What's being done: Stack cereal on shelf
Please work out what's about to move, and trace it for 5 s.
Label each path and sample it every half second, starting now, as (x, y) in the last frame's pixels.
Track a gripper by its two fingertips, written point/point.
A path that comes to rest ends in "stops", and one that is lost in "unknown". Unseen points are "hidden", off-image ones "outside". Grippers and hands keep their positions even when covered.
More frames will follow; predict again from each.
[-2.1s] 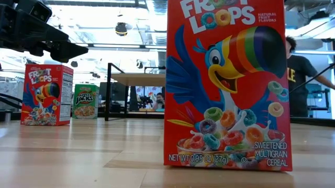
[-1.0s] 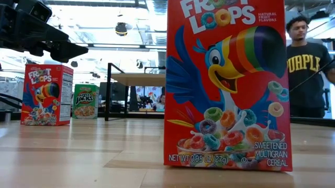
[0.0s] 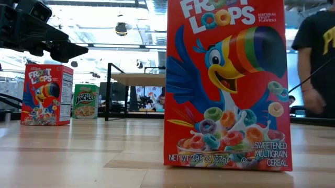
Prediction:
robot's left gripper: (87, 50)/(67, 39) (87, 50)/(67, 39) (87, 50)/(67, 39) (87, 50)/(68, 34) (89, 51)/(75, 38) (89, 34)/(72, 14) (89, 30)/(71, 1) (88, 18)/outside (85, 25)/(73, 7) (80, 44)/(67, 29) (74, 55)/(60, 40)
robot's right gripper: (192, 53)/(199, 61) (188, 41)/(194, 51) (186, 31)/(191, 44) (181, 6)/(185, 22) outside/(185, 8) outside/(184, 8) outside/(184, 8) outside/(184, 8) outside/(185, 10) outside/(186, 11) outside/(188, 14)

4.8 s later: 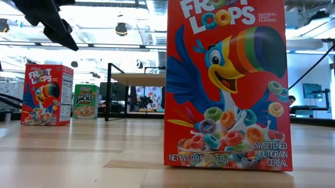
red Froot Loops cereal box: (47, 95) (47, 95) (47, 95) (47, 95) (47, 95) (47, 95) (47, 94) (50, 88) (87, 52) (123, 20) (140, 15)
robot's left gripper: (78, 49)/(65, 34) (69, 63)/(55, 52) (63, 73)/(47, 65) (61, 80)/(46, 75) (59, 80)/(46, 76) (59, 80)/(46, 76) (56, 80)/(47, 76) (57, 75)/(50, 70) (92, 34)/(89, 27) (118, 10)/(117, 3) (135, 7)/(135, 3)
robot's right gripper: outside/(187, 13) outside/(189, 15) outside/(189, 15) outside/(189, 15) outside/(189, 15) outside/(189, 15) outside/(189, 15) outside/(189, 15) outside/(188, 14) outside/(184, 8) outside

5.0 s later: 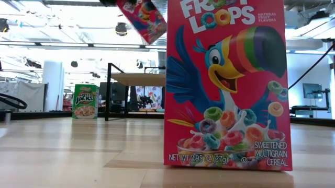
red Froot Loops cereal box: (141, 15) (148, 11) (151, 10) (154, 9) (155, 8) (157, 7) (157, 7) (157, 7) (161, 4) (170, 0) hidden
robot's left gripper: (136, 7)/(136, 2) (141, 1)/outside outside (147, 2)/outside outside outside outside outside outside outside outside
robot's right gripper: outside outside outside outside outside/(158, 1) outside/(160, 6) outside/(160, 6) outside/(160, 5) outside/(161, 5) outside outside

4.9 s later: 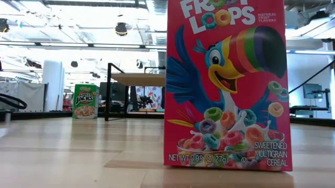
red Froot Loops cereal box: hidden hidden hidden hidden hidden (183, 47) (185, 53) (186, 55) stops
robot's right gripper: outside outside/(207, 7) (198, 18)/(200, 26) (184, 36)/(187, 42) (177, 46)/(182, 51) (176, 53)/(181, 58) (175, 57)/(182, 63) (177, 55)/(183, 61) (183, 53)/(190, 59) (185, 47)/(190, 54) (179, 54)/(183, 59)

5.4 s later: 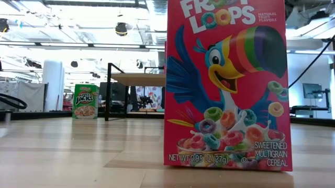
robot's right gripper: (169, 59)/(173, 62) (169, 69)/(174, 70) (173, 71)/(177, 73) (173, 71)/(178, 73) (172, 70)/(177, 72) (170, 66)/(175, 69) (157, 46)/(161, 49) (166, 62)/(170, 63) (168, 64)/(173, 66) (169, 64)/(174, 66) (164, 69)/(169, 70)

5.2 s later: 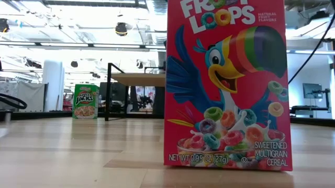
robot's left gripper: outside outside outside outside outside outside outside outside outside outside (125, 15)/(130, 16)
robot's right gripper: (163, 71)/(168, 72) (165, 72)/(170, 73) (168, 73)/(172, 74) (167, 77)/(172, 78) (175, 70)/(180, 70) (181, 71)/(185, 71) (182, 71)/(187, 71) (180, 70)/(185, 70) (177, 61)/(182, 62) (185, 32)/(189, 34) (199, 9)/(202, 13)

